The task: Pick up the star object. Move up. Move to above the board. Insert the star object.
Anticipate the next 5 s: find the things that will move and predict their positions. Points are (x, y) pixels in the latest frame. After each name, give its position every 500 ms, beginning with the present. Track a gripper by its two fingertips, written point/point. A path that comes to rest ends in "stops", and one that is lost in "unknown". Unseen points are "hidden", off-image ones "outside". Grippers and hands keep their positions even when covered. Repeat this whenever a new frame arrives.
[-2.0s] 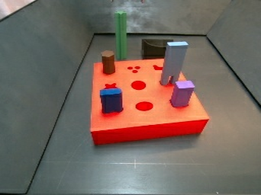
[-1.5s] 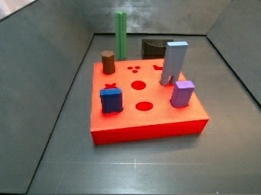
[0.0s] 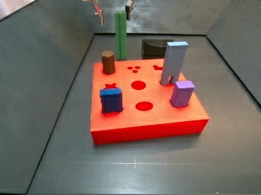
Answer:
green star peg: (121, 36) (121, 36) (119, 36) (118, 36) (117, 35) (116, 26) (115, 13) (114, 2) (112, 0) (114, 0) (121, 0)
gripper: (128, 21)/(104, 25) (128, 20)/(105, 25) (124, 23)/(114, 25) (124, 23)/(114, 25) (122, 22)/(112, 24) (121, 14)/(110, 16) outside outside outside outside outside

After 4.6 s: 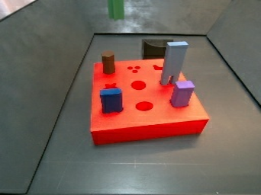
green star peg: (115, 0) (122, 0) (116, 12) (110, 25) (107, 35) (107, 43) (107, 50) (108, 55) stops
gripper: outside outside outside outside (117, 16)/(98, 12) (114, 26)/(100, 19) (118, 40)/(106, 34) (114, 40)/(102, 33) (113, 43)/(102, 36) stops

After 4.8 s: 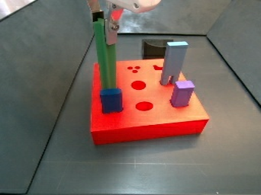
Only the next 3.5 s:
green star peg: (106, 55) (107, 55) (109, 56) (111, 66) (113, 71) (113, 71) (112, 72) (105, 73)
gripper: (113, 43)/(101, 36) (114, 42)/(102, 35) (114, 42)/(102, 35) (118, 58)/(107, 51) (118, 65)/(107, 58) (120, 62)/(109, 55) (120, 62)/(108, 56) (111, 63)/(100, 57)

